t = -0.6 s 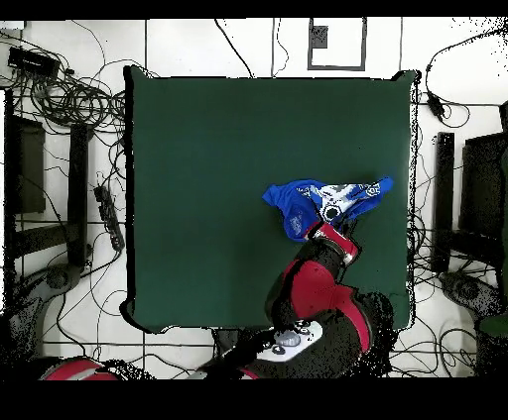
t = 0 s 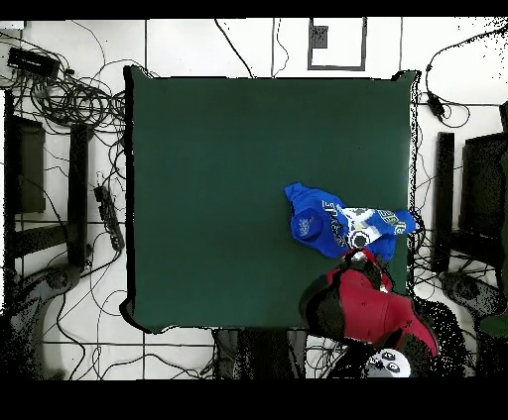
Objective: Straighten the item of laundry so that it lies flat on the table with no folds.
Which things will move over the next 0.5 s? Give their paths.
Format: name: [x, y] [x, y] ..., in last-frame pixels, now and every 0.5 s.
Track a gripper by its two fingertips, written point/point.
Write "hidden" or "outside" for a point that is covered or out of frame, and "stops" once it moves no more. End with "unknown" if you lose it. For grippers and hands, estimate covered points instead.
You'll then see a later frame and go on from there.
gripper: [381, 256]/[381, 256] [371, 253]/[371, 253]

